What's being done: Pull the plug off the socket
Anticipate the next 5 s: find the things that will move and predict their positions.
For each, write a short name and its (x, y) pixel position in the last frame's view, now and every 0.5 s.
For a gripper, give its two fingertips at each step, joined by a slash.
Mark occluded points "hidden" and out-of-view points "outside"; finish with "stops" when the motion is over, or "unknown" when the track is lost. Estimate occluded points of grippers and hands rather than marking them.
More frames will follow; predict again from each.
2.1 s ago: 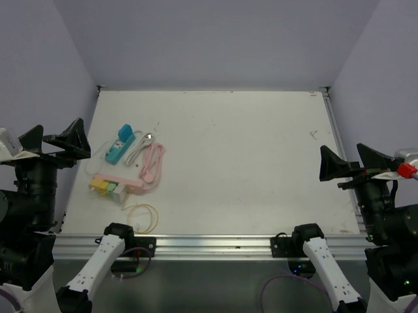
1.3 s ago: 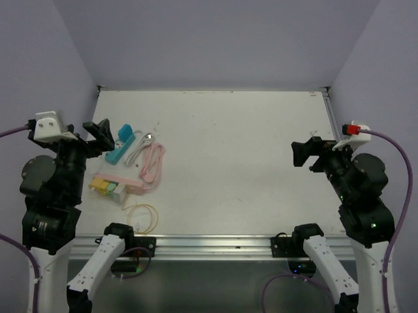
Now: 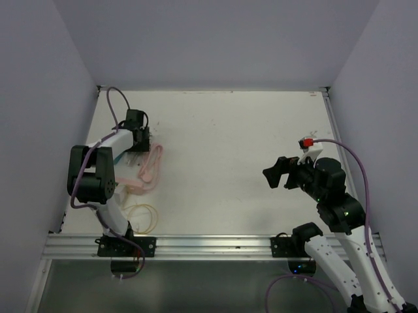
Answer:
teal power strip: (122, 149) (124, 147) (137, 132) (177, 114) (206, 135) (227, 163) (227, 164) (227, 164) stops
blue plug adapter: hidden hidden hidden (186, 109) (216, 135) (235, 166) stops
thin white USB cable: hidden hidden hidden (129, 120) (149, 123) (167, 134) stops
robot's left gripper: (129, 150)/(143, 150) (134, 141)/(138, 141) (151, 119)/(155, 120) (204, 126)/(207, 127) (229, 175)/(231, 178) (221, 199)/(231, 213) (203, 174)/(222, 181) (197, 165)/(213, 162) (205, 169)/(215, 164) (215, 163)/(221, 159) (220, 164)/(225, 161)
robot's right gripper: (264, 170)/(285, 166) (264, 170)/(285, 166) (263, 171)/(285, 167) (263, 169)/(284, 165) (267, 169)/(289, 166) (271, 168)/(294, 165) (261, 165)/(283, 160) (235, 165)/(253, 157) (233, 165)/(243, 160) (230, 164)/(236, 161) (232, 167)/(239, 164)

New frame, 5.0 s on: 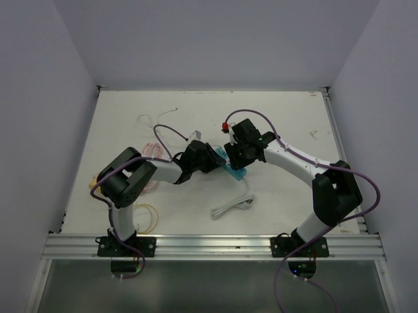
blue plug adapter: (237, 164) (238, 165) (238, 165) (238, 165) (238, 164) (242, 158) (253, 151) (263, 143) (268, 142) (270, 145) (270, 145)
robot's left gripper: (220, 164)/(225, 161) (222, 163)/(227, 160) (223, 162)/(228, 158) (226, 160)/(228, 159) (228, 161)/(230, 159) (228, 161)/(230, 159) (226, 161)/(228, 160) (226, 162)/(228, 161) (221, 165)/(229, 162) (220, 169)/(235, 167) (229, 168)/(244, 167)
robot's right gripper: (232, 167)/(238, 164) (234, 167)/(238, 165) (233, 166)/(236, 165) (233, 166)/(236, 165) (234, 165)/(238, 164) (234, 160)/(238, 159) (270, 142)/(273, 144) (267, 137)/(269, 139) (268, 137)/(277, 147) (274, 133)/(288, 144) (272, 149)/(286, 161)

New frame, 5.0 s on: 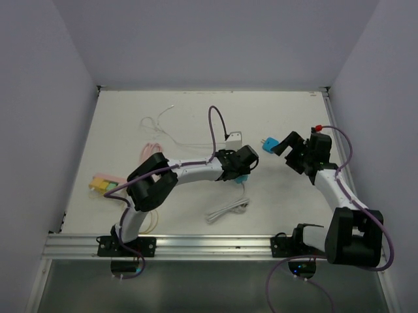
teal power strip: (238, 165) (238, 165) (226, 164) (210, 162) (209, 164) (208, 164) (218, 167) (224, 172) (225, 178) stops
thin white USB cable: (173, 131) (173, 131) (168, 130) (161, 128) (161, 129) (161, 129) (168, 128) stops
robot's left gripper: (229, 168)/(244, 167) (230, 168)/(244, 167) (226, 165)/(239, 168) (206, 158)/(222, 170) (201, 167)/(222, 171) (202, 170)/(219, 170) (209, 171)/(220, 176) (215, 176)/(223, 182) (216, 181)/(223, 186) stops
robot's right gripper: (272, 149)/(286, 161) (268, 150)/(283, 161) (263, 153)/(279, 161) (257, 155)/(274, 161) (256, 156)/(273, 162) (256, 156)/(272, 162) (242, 161)/(259, 162) (235, 159)/(244, 156) (231, 161)/(236, 159) (230, 165)/(234, 164) (230, 164)/(231, 163)

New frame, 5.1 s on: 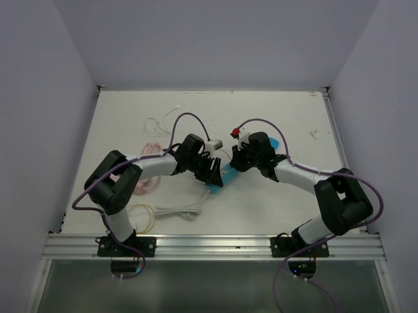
teal power strip: (223, 177) (223, 178) (224, 179) (224, 178) (223, 175) (220, 170) (221, 170) (224, 171) (227, 172) (230, 174) (233, 177)
robot's left gripper: (215, 182)/(223, 185) (217, 185)/(224, 187) (218, 186)/(225, 187) (219, 186)/(226, 188) (215, 181)/(223, 184) (214, 177)/(223, 178) (216, 178)/(225, 178) (217, 178)/(226, 178) (214, 176)/(227, 177) (210, 147)/(222, 157) (216, 154)/(222, 163)
robot's right gripper: (230, 163)/(231, 163) (229, 162)/(230, 162) (228, 162)/(229, 161) (224, 163)/(230, 158) (224, 157)/(241, 150) (226, 171)/(242, 176) (218, 164)/(231, 170) (219, 168)/(226, 172) (219, 168)/(223, 170) (228, 173)/(234, 174) (231, 177)/(236, 177)

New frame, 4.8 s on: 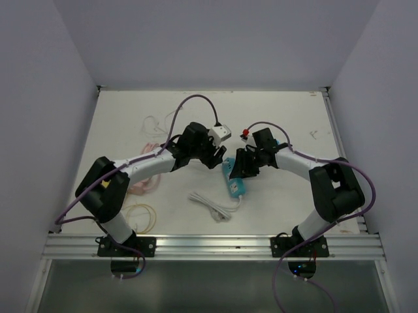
teal power strip: (233, 177) (234, 177) (234, 178) (235, 179) (234, 179) (234, 178) (242, 173) (254, 173) (256, 174) (256, 174) (266, 153)
thin white USB cable: (167, 129) (167, 129) (167, 129) (167, 129) (167, 129) (167, 129) (169, 130) (178, 130) (188, 130) (189, 133) (189, 134)
robot's left gripper: (214, 151)/(222, 161) (224, 158)/(229, 166) (227, 164)/(228, 166) (228, 166)/(229, 166) (227, 166)/(227, 167) (224, 166)/(225, 167) (217, 160)/(218, 161) (231, 121)/(232, 121) (244, 119)/(247, 120) (234, 121)/(246, 125) (159, 102)/(181, 102)
robot's right gripper: (231, 176)/(236, 177) (231, 177)/(236, 177) (231, 177)/(236, 177) (232, 178)/(238, 178) (232, 179)/(237, 179) (232, 178)/(238, 178) (239, 172)/(244, 173) (252, 173)/(258, 175) (253, 174)/(259, 176) (253, 173)/(259, 175) (258, 138)/(264, 140)

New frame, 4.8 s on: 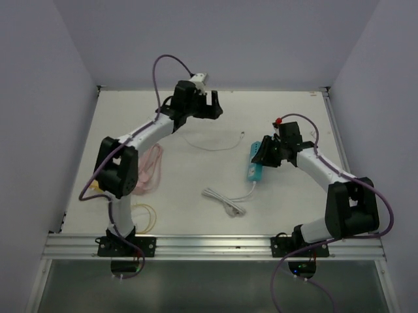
teal power strip: (255, 162) (279, 143) (297, 130) (303, 133) (298, 140) stops
pink power strip with plugs: (119, 183) (119, 183) (119, 183) (119, 183) (119, 183) (119, 183) (119, 183) (119, 183) (118, 182) (135, 173) (183, 177)
robot's left gripper: (204, 109)/(222, 111) (144, 141)/(167, 141) (135, 146)/(159, 146) (135, 146)/(159, 146) (137, 148)/(160, 147) (131, 153)/(154, 149) (103, 169)/(123, 155) (91, 178)/(107, 160) (99, 186)/(114, 169) (119, 172)/(133, 161) (177, 161)/(192, 155)
robot's right gripper: (253, 160)/(259, 162) (264, 119)/(270, 121) (300, 130)/(305, 134) (301, 131)/(305, 136) (295, 124)/(308, 137) (265, 124)/(284, 132) (224, 165)/(242, 161) (205, 185)/(219, 174) (198, 192)/(209, 179) (198, 191)/(210, 178) (207, 187)/(222, 175)

